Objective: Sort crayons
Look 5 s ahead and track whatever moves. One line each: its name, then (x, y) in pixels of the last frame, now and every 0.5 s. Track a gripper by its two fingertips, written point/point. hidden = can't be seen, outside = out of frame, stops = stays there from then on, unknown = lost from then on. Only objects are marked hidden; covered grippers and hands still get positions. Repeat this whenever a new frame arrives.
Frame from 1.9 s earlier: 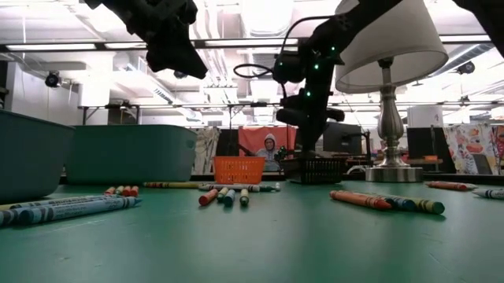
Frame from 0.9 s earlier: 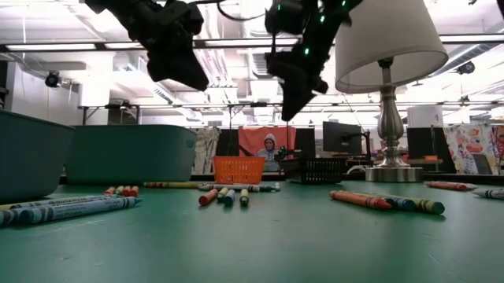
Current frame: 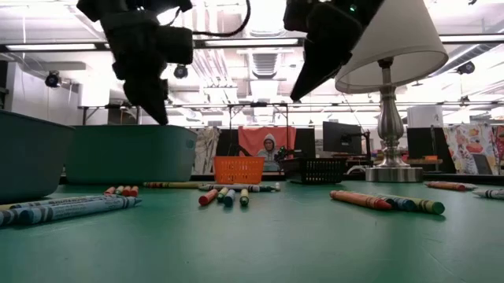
red crayon: (134, 191) (134, 191) (134, 191) (138, 191) (142, 191) (144, 191) (145, 190) (149, 190) (164, 129) hidden hidden
robot's left gripper: (163, 121)/(162, 116) (162, 128)/(153, 126) (152, 175)/(138, 175) (151, 187)/(137, 189) (149, 186)/(135, 188) (163, 173)/(151, 174) (159, 189)/(147, 190) (160, 194)/(156, 195) (178, 133)/(178, 133) (152, 107)/(152, 107) (129, 142)/(129, 142)

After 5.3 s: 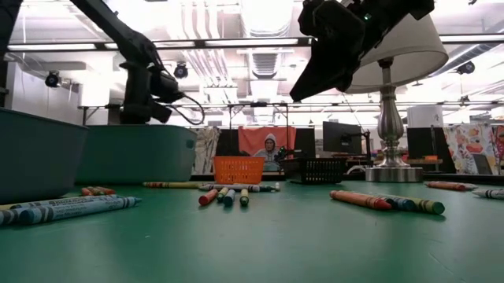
robot's left gripper: (130, 151)/(130, 151) (149, 151)/(149, 151) (149, 156)/(149, 156) (148, 166)/(147, 166) (153, 149)/(153, 149) (185, 95)/(186, 93) (207, 45)/(207, 41) (209, 29)/(208, 23) (208, 22)/(208, 17) (206, 28)/(206, 23) (206, 28)/(206, 23)
robot's right gripper: (292, 97)/(293, 99) (293, 98)/(294, 100) (293, 98)/(294, 100) (293, 98)/(294, 100) (293, 98)/(294, 100) (304, 103)/(307, 108) (341, 122)/(345, 124) (303, 96)/(305, 98) (270, 130)/(267, 129) (274, 155)/(269, 153) (274, 161)/(269, 159)

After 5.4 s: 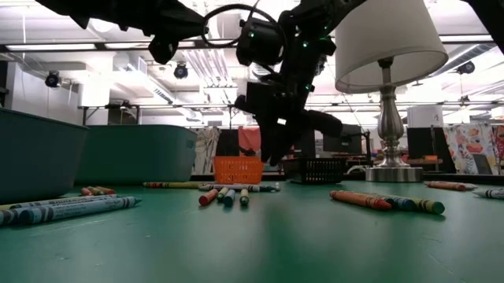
gray-blue crayon: (268, 187) (268, 187) (268, 187) (270, 187) (273, 186) (287, 163) (290, 107) (268, 32) (252, 23) (249, 24) (201, 47)
robot's left gripper: (206, 28)/(206, 23) (207, 28)/(206, 23) (207, 27)/(206, 22) (207, 27)/(206, 22) (207, 28)/(206, 23) (212, 37)/(212, 33) (233, 15)/(231, 10) (246, 22)/(244, 16) (258, 24)/(254, 8) (256, 20)/(256, 19) (207, 46)/(207, 46)
robot's right gripper: (271, 166)/(265, 163) (277, 182)/(265, 177) (279, 182)/(269, 178) (284, 198)/(273, 195) (285, 202)/(285, 201) (296, 167)/(296, 167) (294, 114)/(294, 114) (267, 26)/(267, 26) (248, 29)/(248, 29) (249, 29)/(248, 30) (256, 46)/(258, 54)

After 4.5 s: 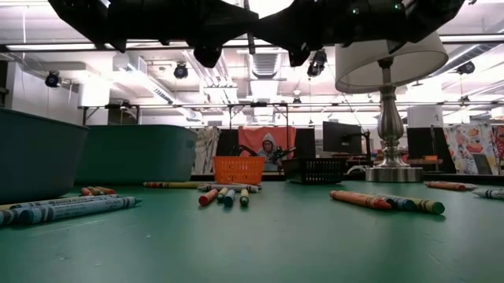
gray-blue crayon: (249, 24) (201, 47) hidden hidden hidden hidden hidden hidden hidden hidden hidden
red crayon: (446, 186) (446, 186) (446, 186) (446, 186) (446, 186) (446, 186) (446, 186) (446, 186) (446, 186) (443, 186) (435, 185)
robot's left gripper: (256, 20)/(256, 19) (207, 46)/(207, 46) outside outside outside (125, 23)/(120, 15) (177, 44)/(175, 42) (187, 62)/(186, 60) (191, 59)/(190, 58) stops
robot's right gripper: (249, 29)/(248, 30) (256, 46)/(258, 54) (257, 55)/(258, 62) (262, 60)/(264, 69) (287, 75)/(290, 83) (298, 65)/(304, 74) (403, 137)/(412, 137) (440, 176)/(450, 172) (427, 180)/(437, 178) (427, 191)/(436, 189) (420, 190)/(421, 190)

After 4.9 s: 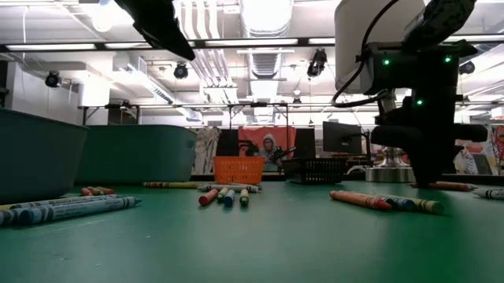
red crayon: (440, 186) (414, 184) (296, 106) (253, 13) (240, 27) (241, 26) (239, 46) (184, 92) (142, 121) hidden hidden
robot's left gripper: (193, 57)/(192, 56) (215, 47)/(214, 44) (223, 37)/(222, 30) (231, 33)/(227, 16) (262, 36)/(260, 21) (262, 34)/(262, 34) (253, 63)/(253, 62) (181, 110)/(181, 110) (133, 134)/(134, 134) (129, 134)/(131, 135) (165, 116)/(167, 115)
robot's right gripper: (421, 190)/(425, 190) (399, 184)/(399, 184) (285, 95)/(285, 95) (251, 5)/(251, 5) (239, 19)/(239, 19) (241, 15)/(241, 16) (252, 28)/(255, 37) (275, 41)/(279, 50) (269, 65)/(274, 73) (269, 68)/(274, 76) (287, 100)/(293, 108)

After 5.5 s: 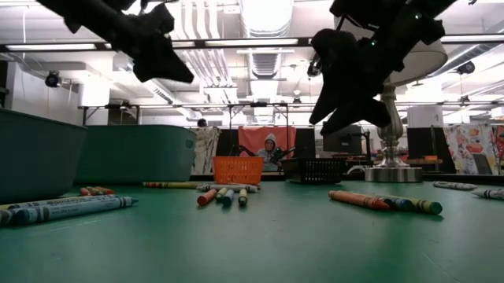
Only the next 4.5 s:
robot's left gripper: (191, 79)/(192, 77) (193, 68)/(194, 65) (195, 75)/(196, 72) (203, 91)/(204, 88) (230, 97)/(230, 94) (236, 141)/(234, 142) (243, 159)/(241, 160) (241, 176)/(235, 178) (239, 188)/(233, 190) (239, 190)/(238, 190)
robot's right gripper: (312, 123)/(321, 133) (393, 132)/(404, 133) (428, 146)/(438, 144) (410, 147)/(420, 146) (399, 146)/(408, 145) (396, 145)/(404, 145) (394, 145)/(402, 144) (389, 144)/(398, 144) (383, 143)/(392, 143) (373, 141)/(382, 141)

